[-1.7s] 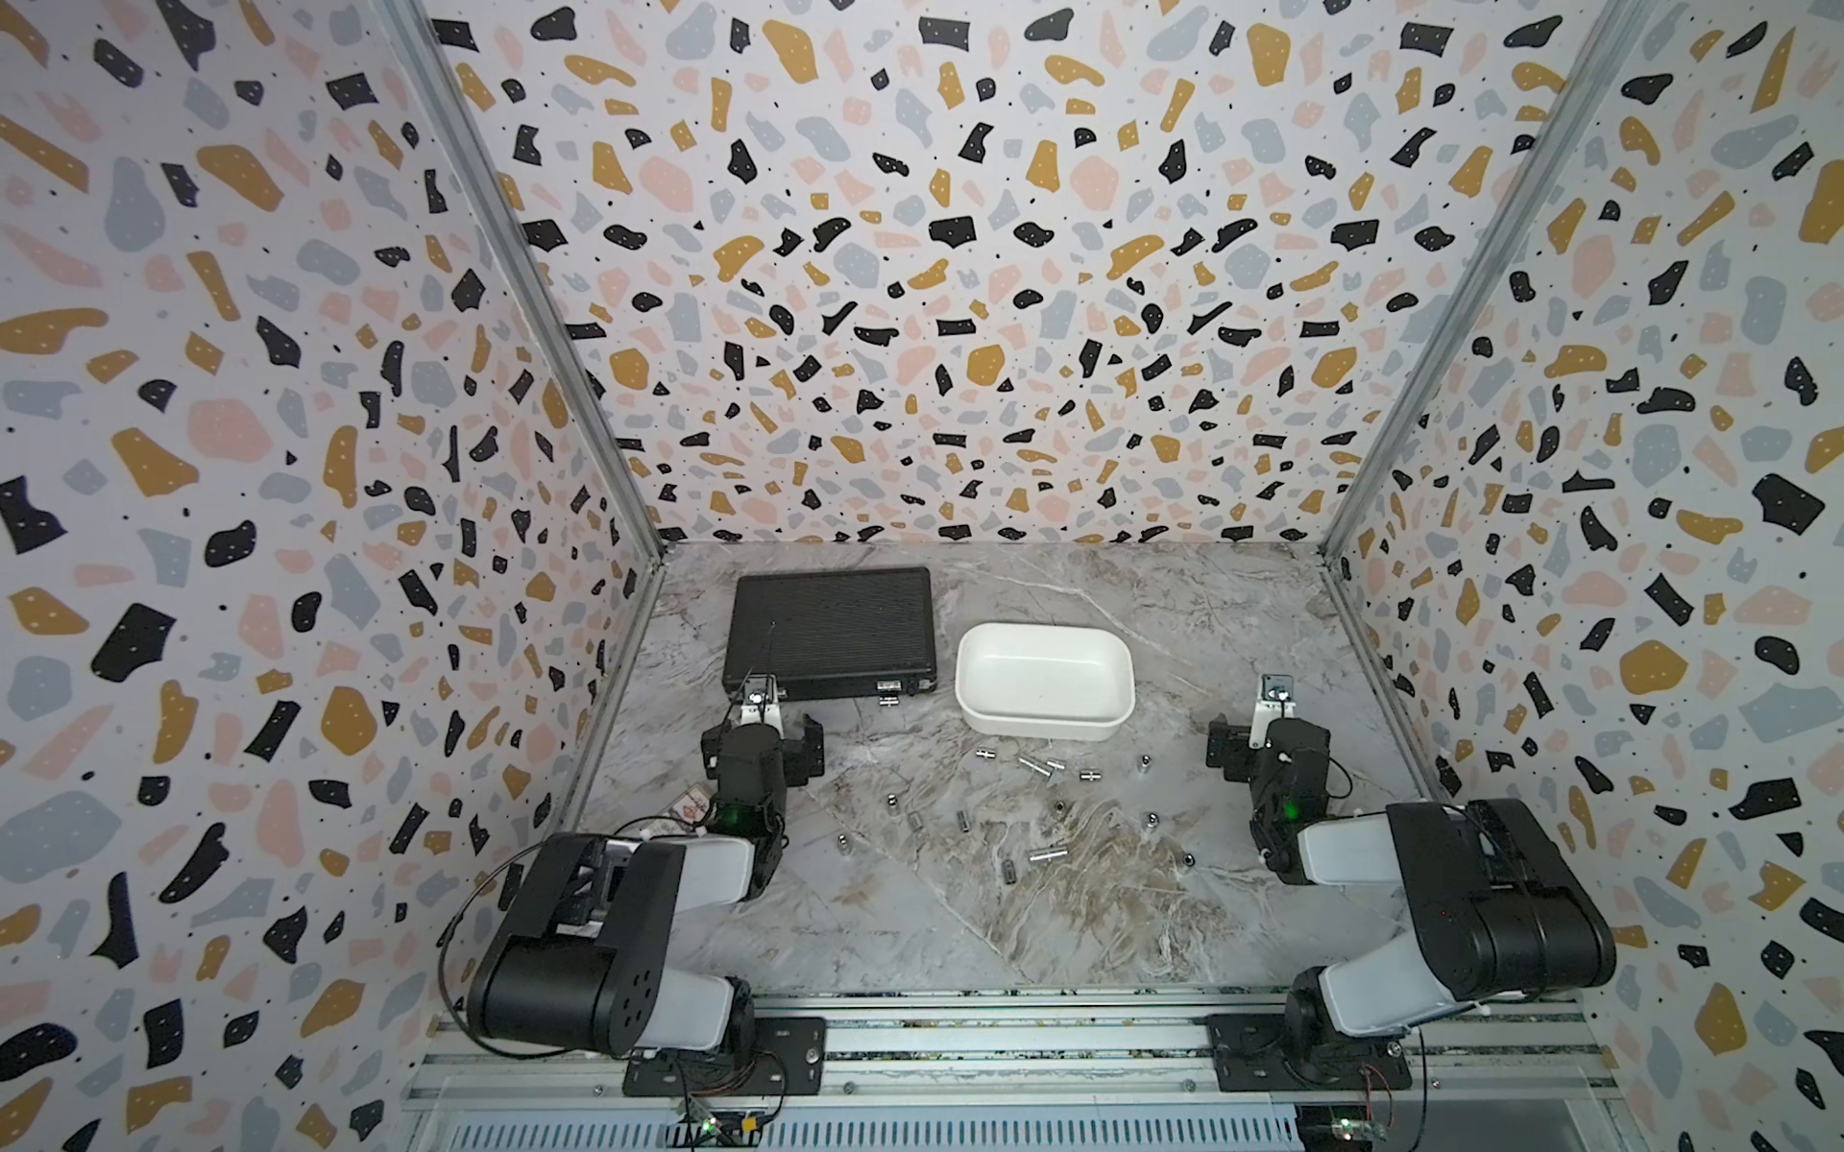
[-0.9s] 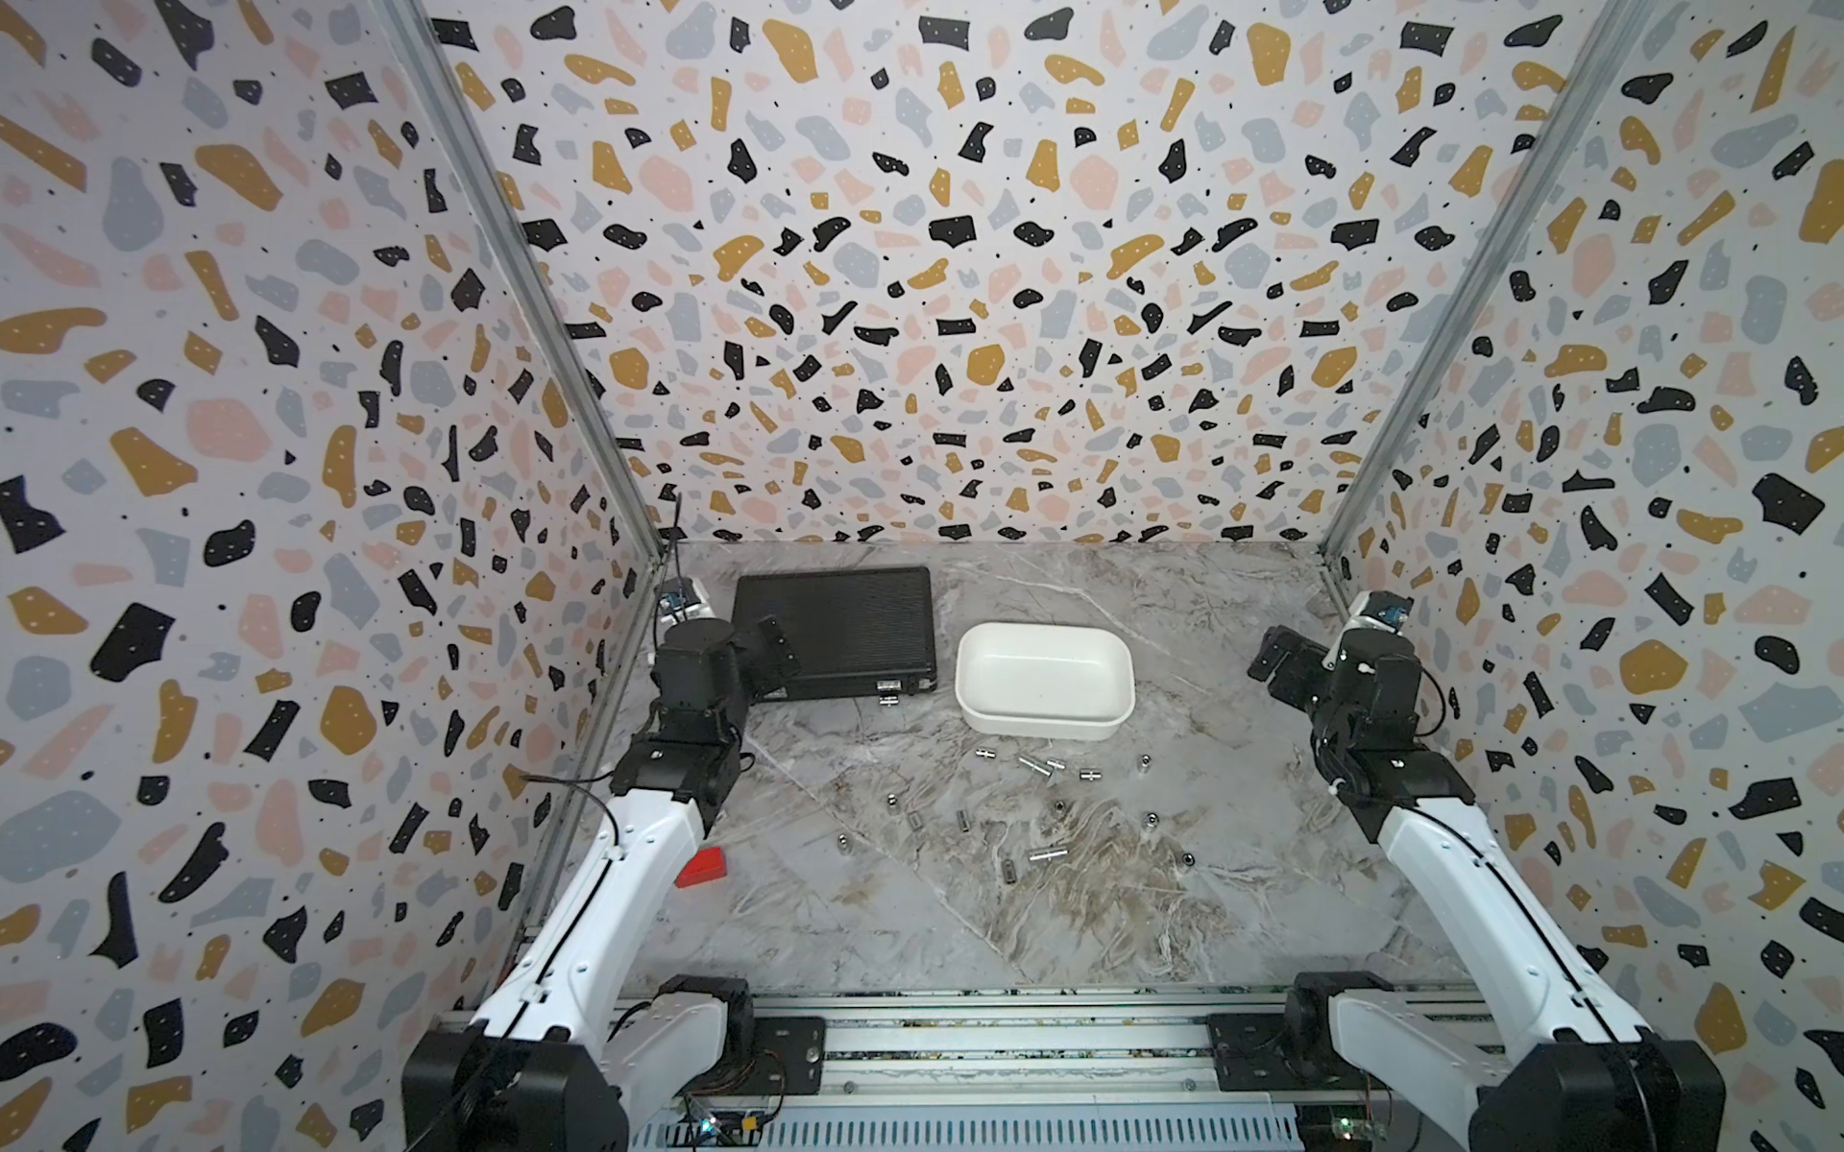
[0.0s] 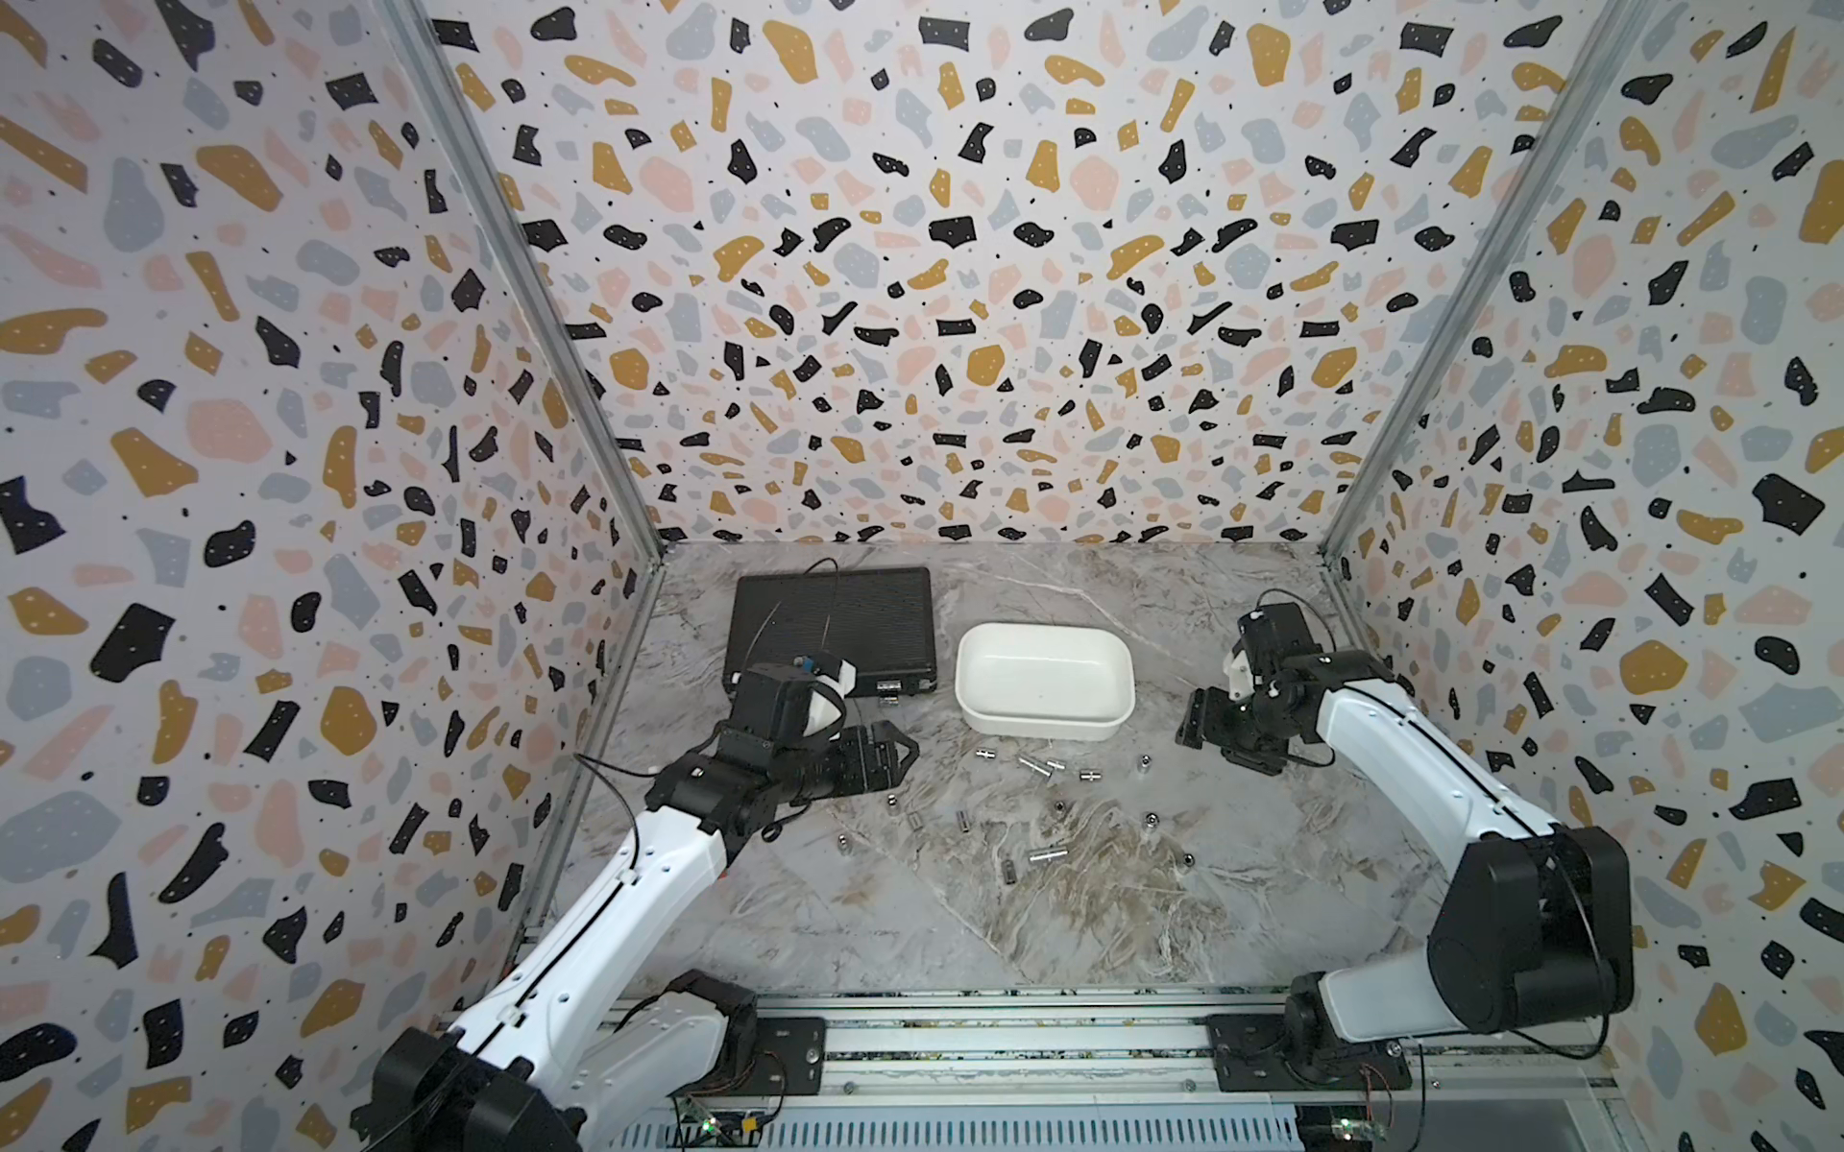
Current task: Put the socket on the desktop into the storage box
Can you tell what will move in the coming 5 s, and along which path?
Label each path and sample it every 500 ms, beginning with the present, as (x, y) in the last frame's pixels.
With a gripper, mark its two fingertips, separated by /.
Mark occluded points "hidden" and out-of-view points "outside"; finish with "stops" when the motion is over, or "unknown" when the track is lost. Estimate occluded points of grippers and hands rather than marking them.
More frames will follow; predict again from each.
small silver socket: (1144, 760) (1144, 760) (1144, 760) (1144, 760) (1144, 760) (1147, 750) (1140, 714) (1108, 698) (1090, 698) stops
robot's left gripper: (861, 760)/(915, 749) (912, 773)/(965, 768) (917, 779)/(971, 775) (916, 780)/(970, 777) (915, 782)/(969, 778) (909, 779)/(963, 775) (885, 788)/(943, 779) (852, 783)/(909, 768) (841, 796)/(898, 778) (839, 799)/(895, 781) (861, 802)/(915, 785)
robot's right gripper: (1178, 738)/(1227, 756) (1149, 750)/(1188, 760) (1135, 755)/(1168, 762) (1133, 761)/(1162, 766) (1139, 766)/(1149, 768) (1146, 758)/(1157, 760) (1141, 704)/(1152, 706) (1099, 687)/(1109, 689) (1087, 697)/(1099, 699) (1082, 697)/(1102, 700) (1095, 690)/(1124, 693)

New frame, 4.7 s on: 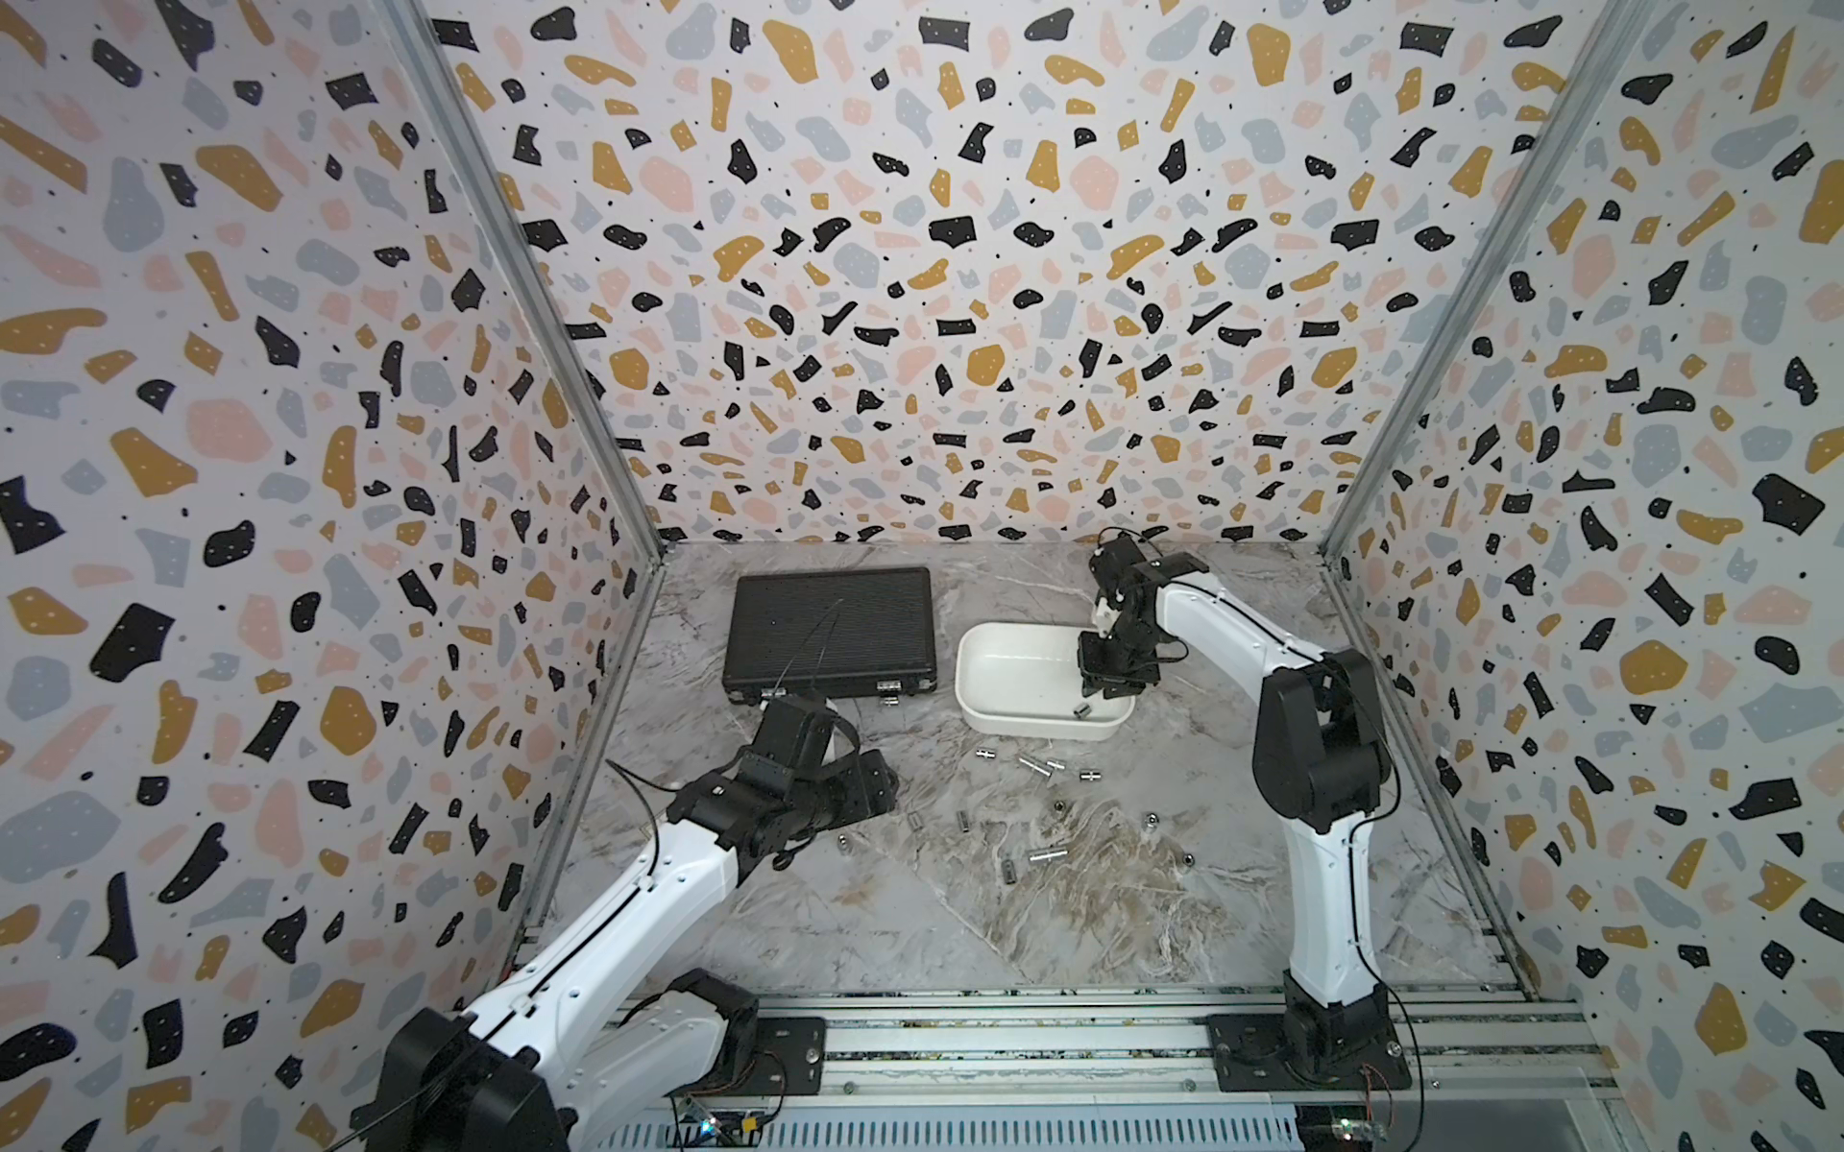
small silver socket: (1184, 858) (1184, 858) (1184, 858) (1184, 858) (1184, 858) (1184, 858) (1184, 858) (1178, 835) (1168, 792) (1147, 744) (1112, 688)
robot's left gripper: (840, 800)/(896, 782) (885, 802)/(937, 789) (923, 812)/(975, 808) (950, 824)/(1003, 827) (957, 825)/(1009, 829) (957, 825)/(1010, 829) (958, 823)/(1010, 827) (958, 818)/(1010, 822) (938, 810)/(992, 812) (894, 790)/(949, 782) (872, 773)/(926, 760)
robot's right gripper: (1082, 692)/(1103, 695) (1111, 706)/(1146, 709) (1147, 762)/(1188, 765) (1168, 824)/(1209, 830) (1173, 855)/(1213, 861) (1170, 855)/(1205, 861) (1174, 861)/(1202, 865) (1180, 863)/(1194, 865) (1171, 809)/(1184, 812) (1142, 739)/(1155, 741) (1107, 685)/(1119, 687)

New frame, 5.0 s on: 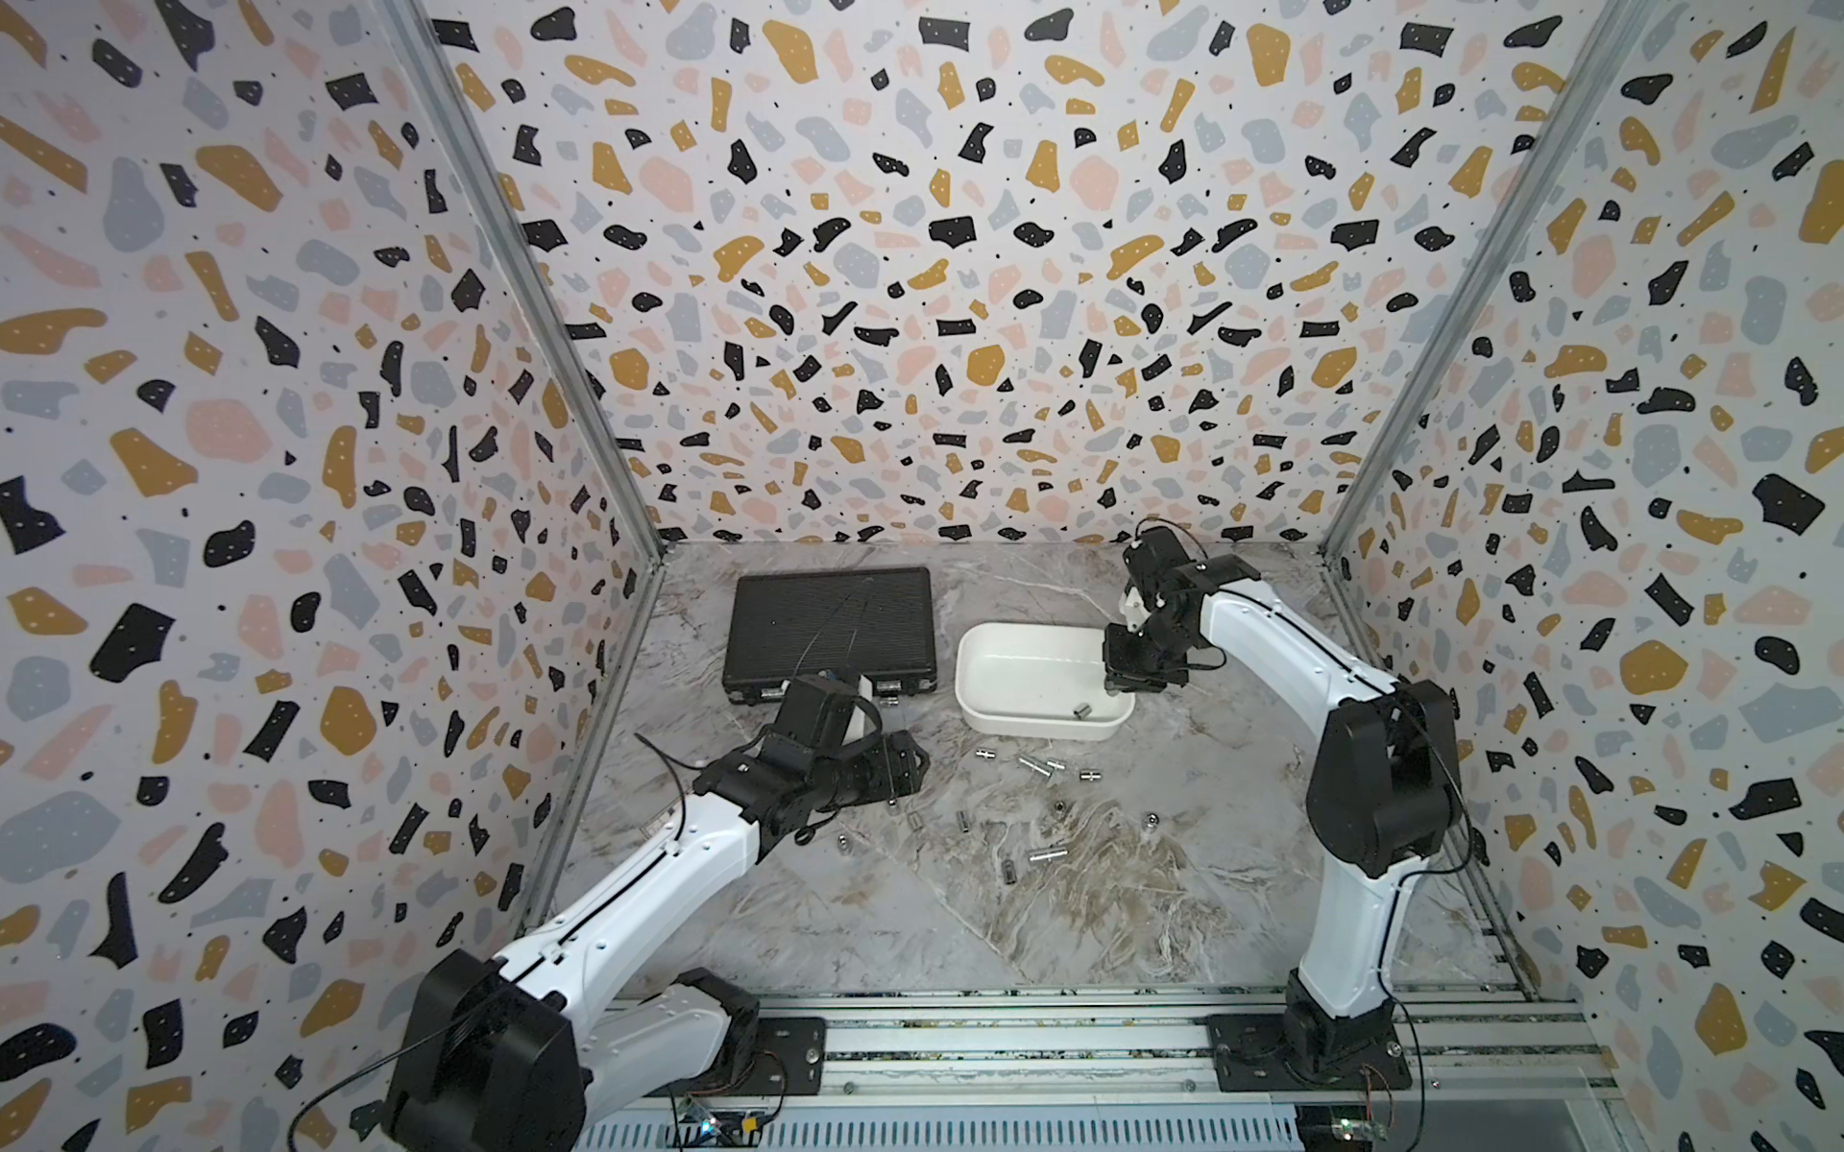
small silver socket: (1112, 688) (1092, 685) (1081, 688) (1078, 688) (1069, 694) (1075, 688) hidden (1098, 668) stops
robot's left gripper: (872, 773)/(926, 760) (856, 770)/(909, 754) (849, 785)/(901, 767) (846, 786)/(898, 767) (838, 795)/(891, 776) (817, 817)/(867, 799) (809, 830)/(853, 814) (812, 839)/(850, 825) (825, 848)/(857, 838) (839, 847)/(850, 844) (846, 837)/(857, 834)
robot's right gripper: (1107, 685)/(1119, 687) (1083, 684)/(1094, 686) (1074, 687)/(1087, 689) (1071, 686)/(1087, 689) (1069, 689)/(1086, 692) (1076, 687)/(1100, 691) (1068, 747)/(1093, 745) (1055, 785)/(1078, 779) (1061, 800)/(1084, 794) stops

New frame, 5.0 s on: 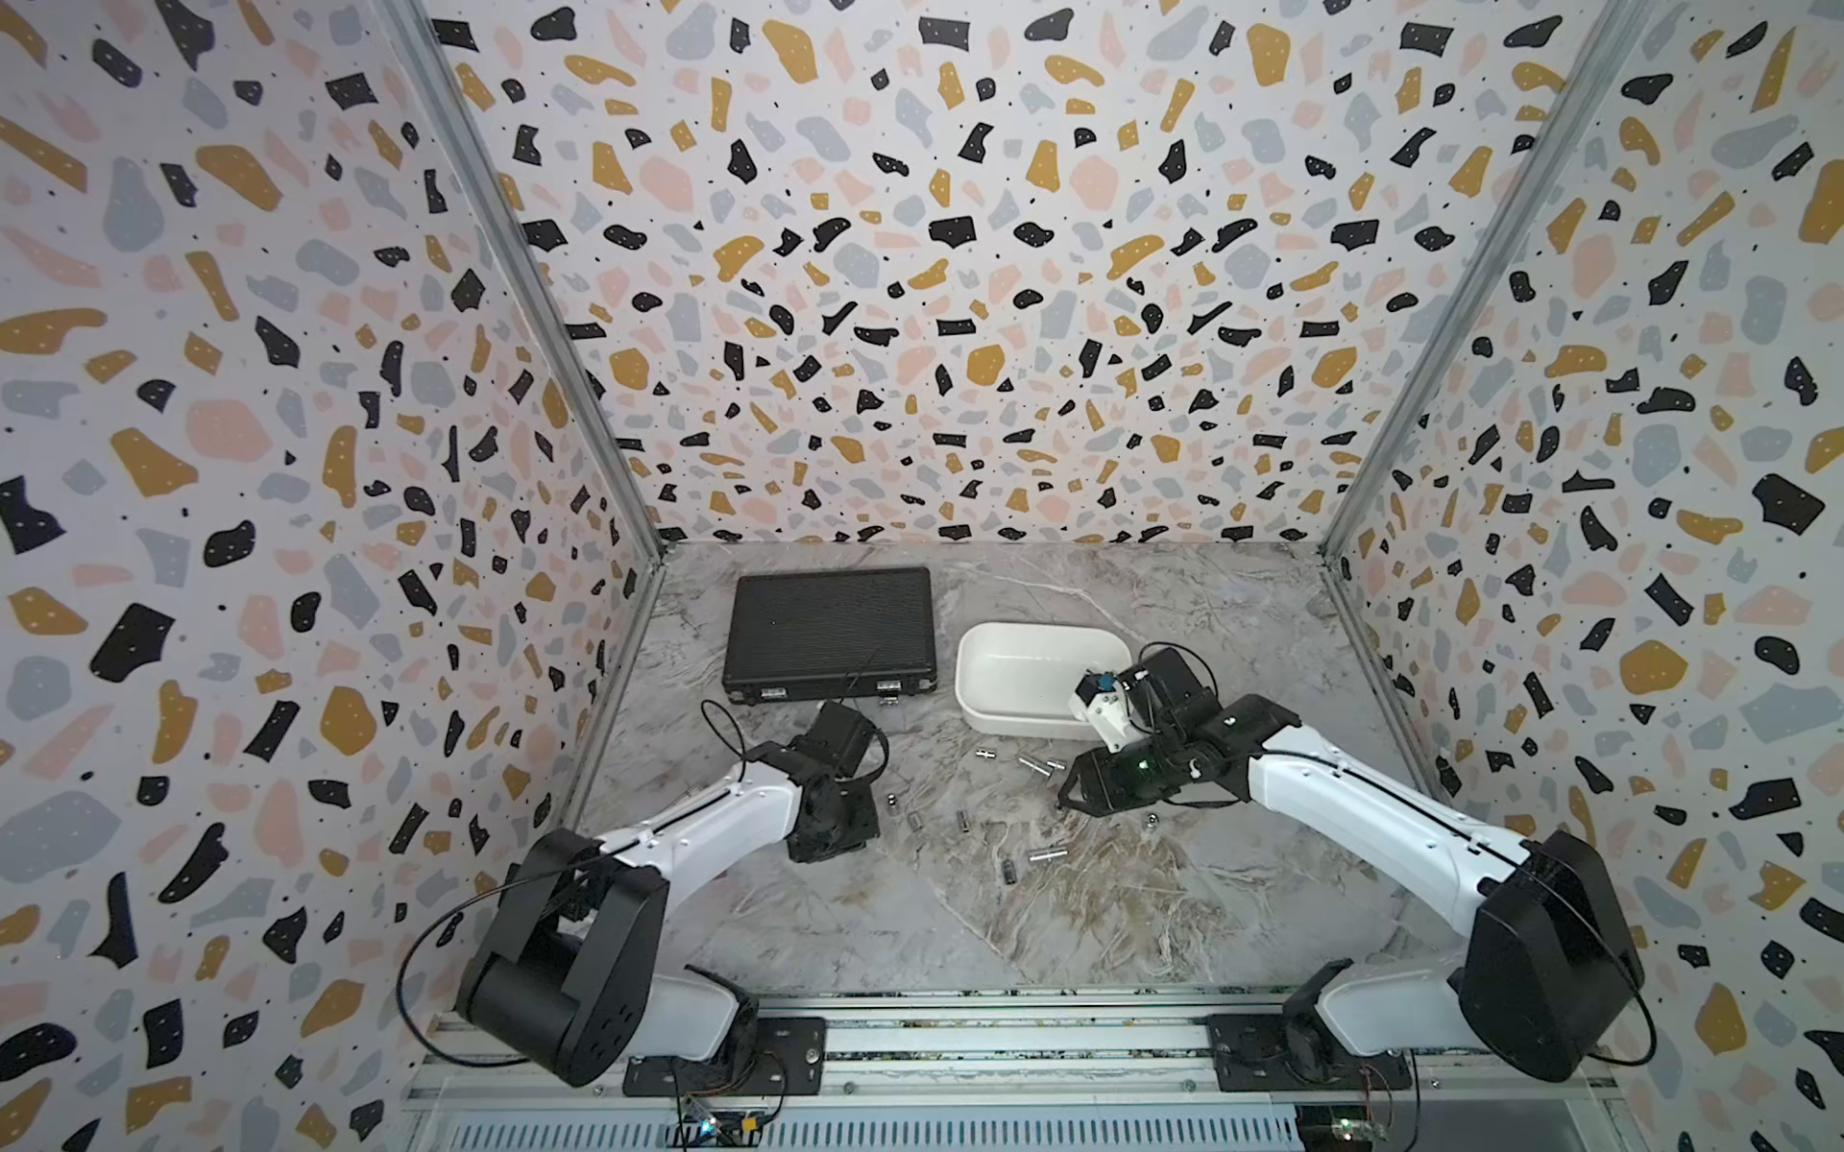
robot's left gripper: (844, 841)/(855, 838) (888, 763)/(898, 760) (945, 707)/(955, 706) (999, 676)/(1008, 674) (1012, 691)/(1021, 690) (1011, 693)/(1031, 690) (1009, 683)/(1031, 681) (987, 679)/(1012, 678) (915, 710)/(956, 710) (857, 737)/(907, 735) (853, 727)/(904, 723)
robot's right gripper: (1060, 800)/(1083, 795) (1064, 796)/(1088, 793) (1090, 777)/(1115, 777) (1102, 785)/(1127, 786) (1107, 788)/(1133, 790) (1109, 788)/(1135, 790) (1111, 790)/(1136, 791) (1111, 789)/(1137, 791) (1075, 774)/(1105, 772) (1023, 786)/(1050, 777) (1005, 788)/(1030, 777)

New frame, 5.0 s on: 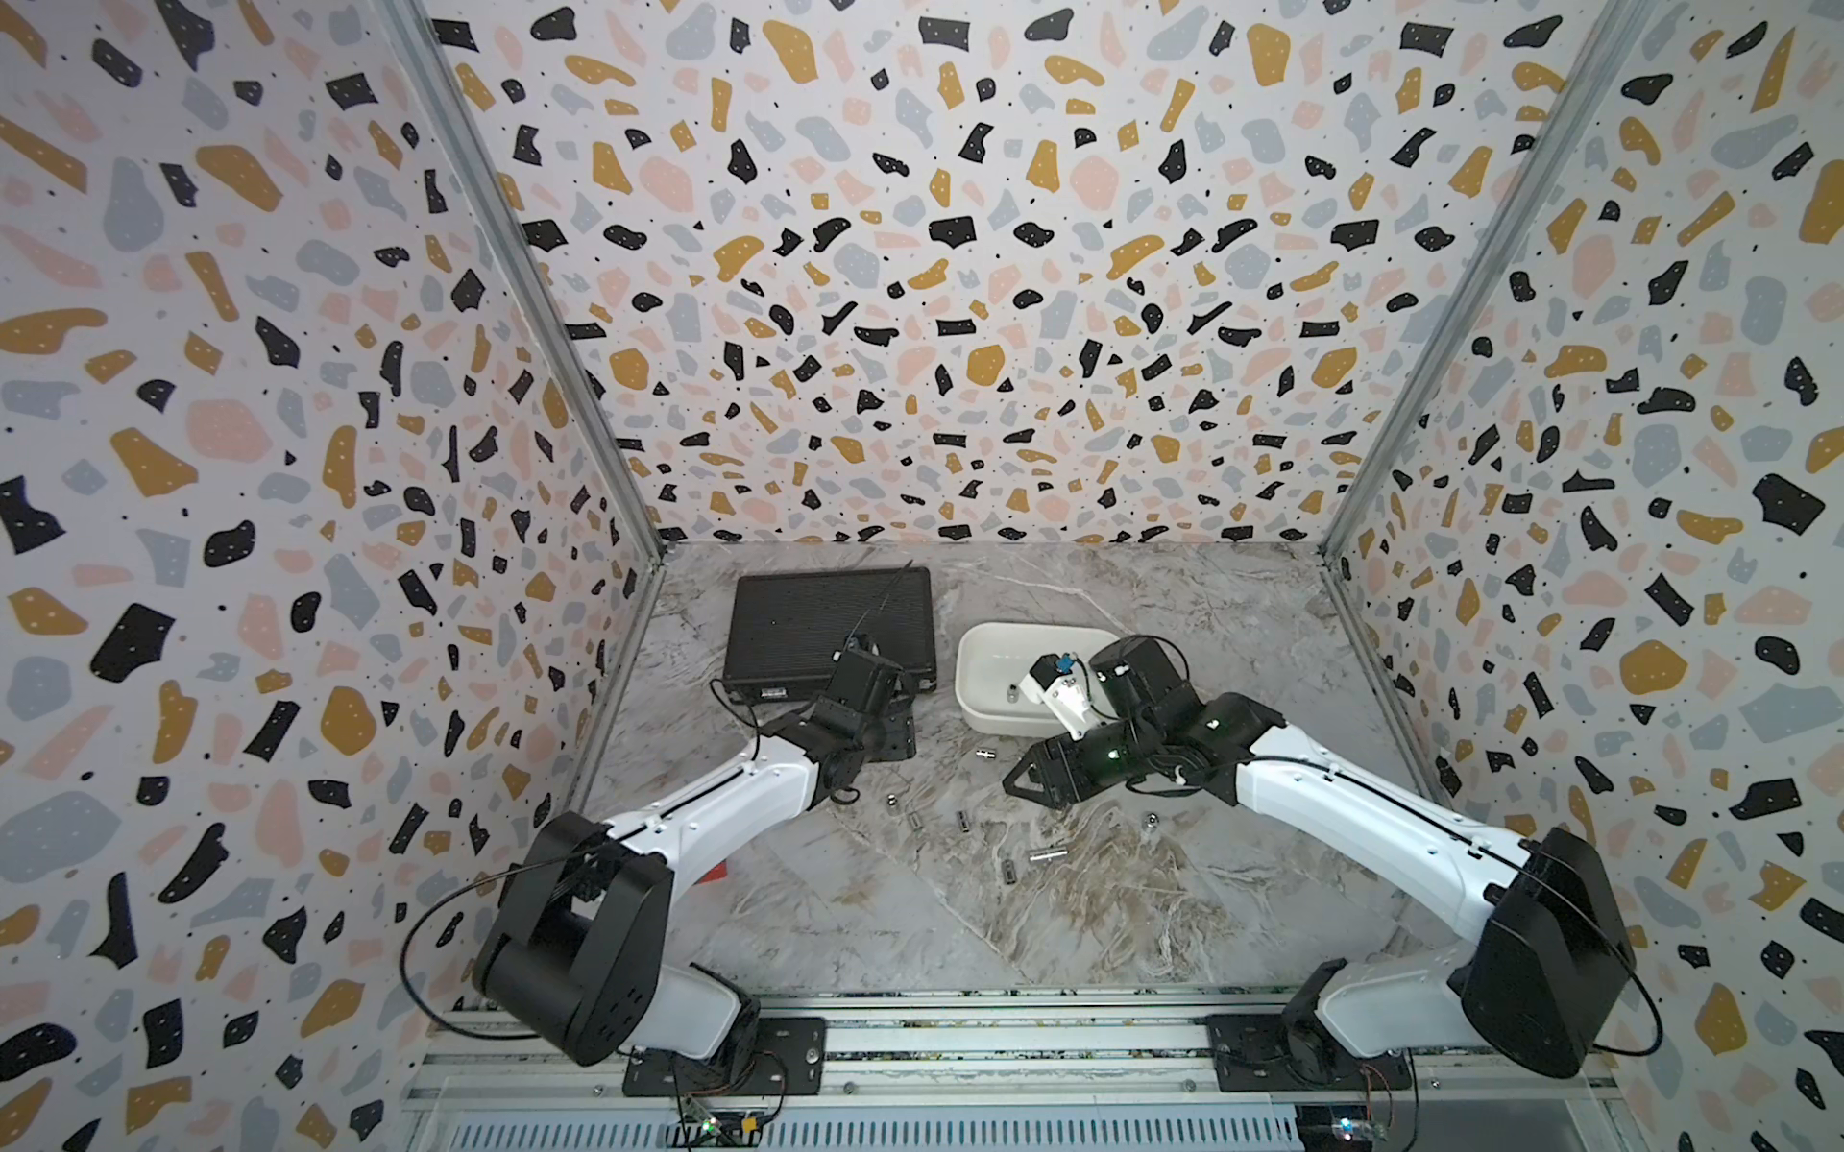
robot's left gripper: (854, 725)/(905, 722) (867, 728)/(916, 727) (870, 715)/(917, 714) (870, 711)/(914, 711) (876, 707)/(914, 706) (880, 704)/(907, 704) (885, 703)/(901, 703) (878, 714)/(895, 713) (896, 716)/(913, 717) (931, 716)/(947, 717) (966, 688)/(983, 689)
robot's right gripper: (1004, 787)/(1030, 777) (1002, 787)/(1027, 777) (1002, 787)/(1027, 777) (1002, 787)/(1027, 777) (1002, 786)/(1027, 777) (1001, 788)/(1025, 780) (1000, 787)/(1025, 779) (1000, 789)/(1024, 782) (1007, 781)/(1032, 776) (1037, 760)/(1065, 760) (1064, 743)/(1092, 747)

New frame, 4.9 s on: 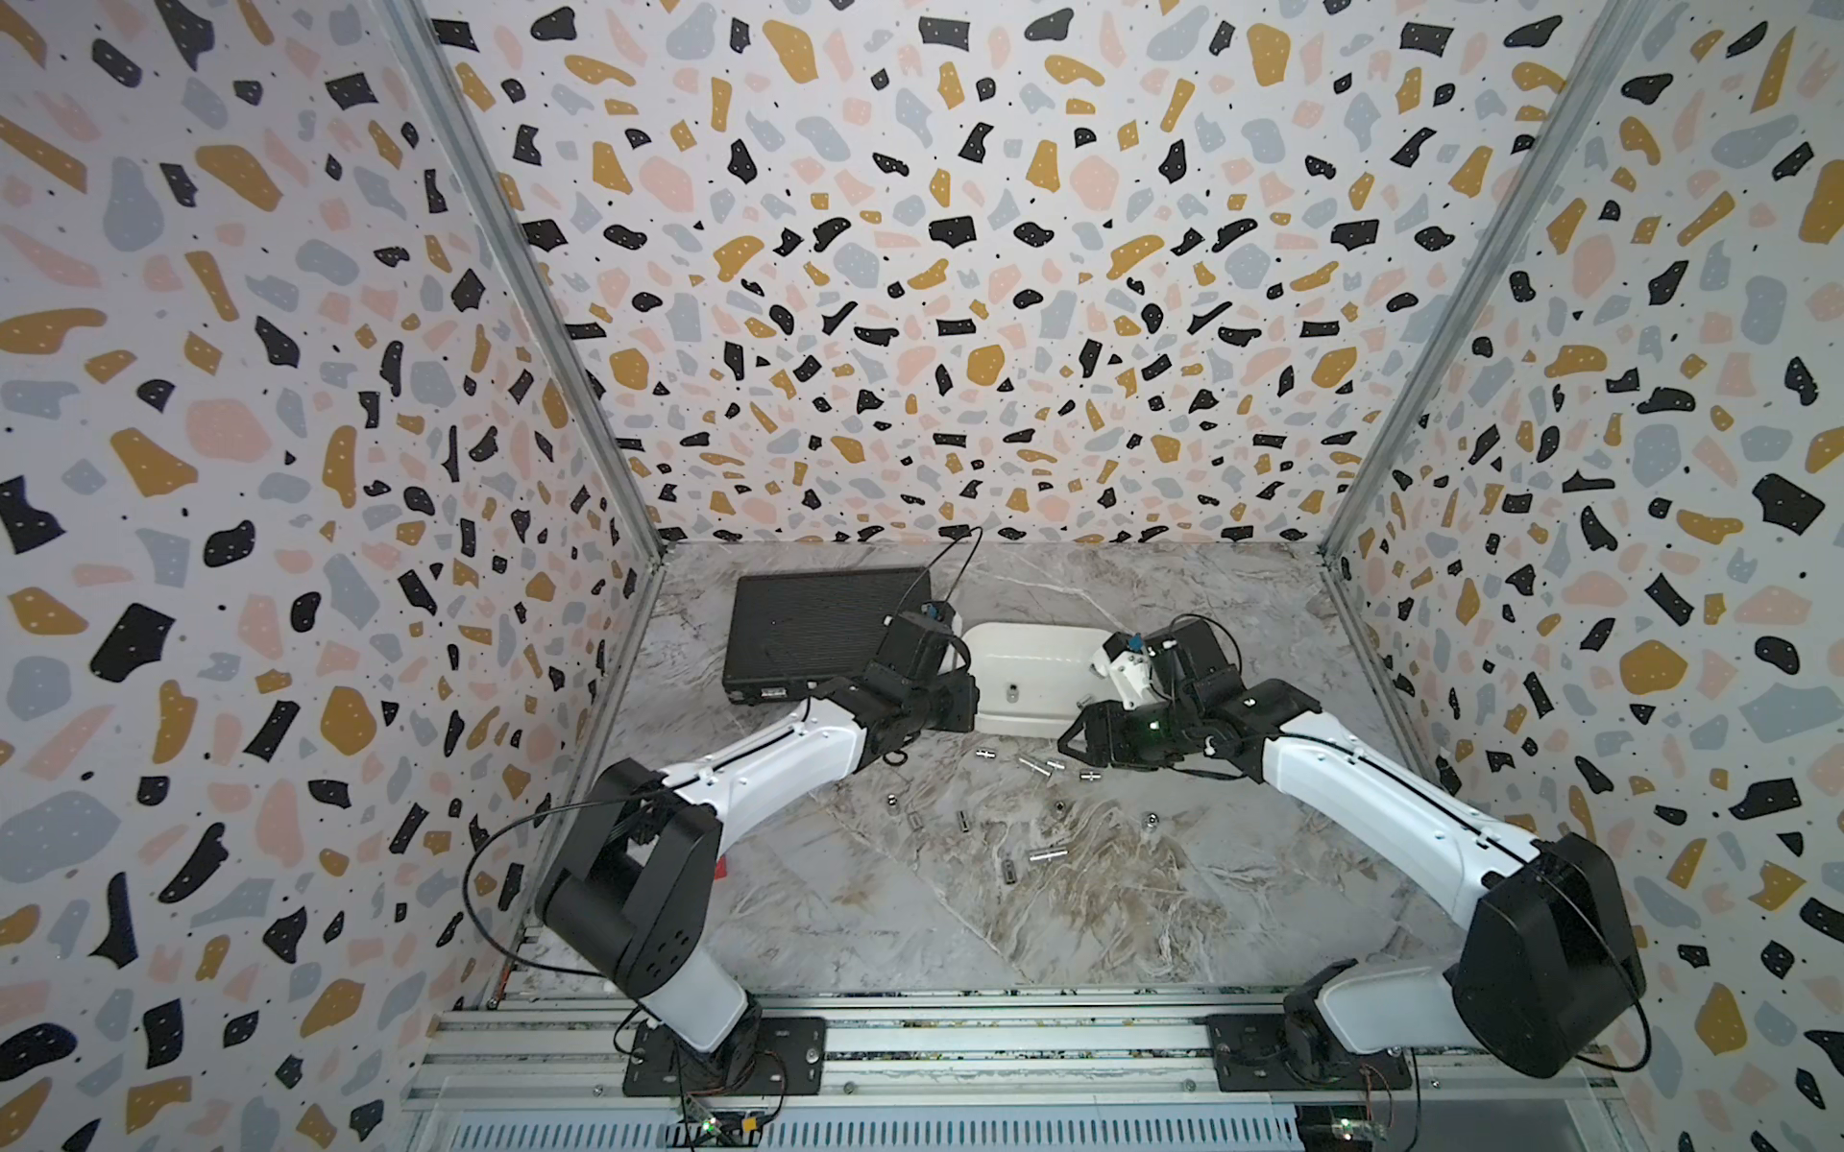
robot's left gripper: (960, 695)/(976, 696) (996, 675)/(1011, 677) (1018, 674)/(1033, 676) (1028, 681)/(1042, 683) (1022, 686)/(1047, 690) (1023, 673)/(1050, 677) (1002, 690)/(1032, 694) (981, 736)/(1012, 739) (960, 781)/(991, 784) (979, 796)/(1011, 799) (992, 799)/(1023, 803)
robot's right gripper: (1059, 745)/(1088, 749) (1085, 735)/(1114, 742) (1097, 731)/(1126, 739) (1103, 731)/(1131, 740) (1104, 737)/(1133, 746) (1107, 742)/(1136, 751) (1113, 746)/(1143, 755) (1126, 754)/(1158, 763) (1134, 764)/(1167, 772) (1137, 785)/(1173, 793) (1139, 807)/(1178, 814)

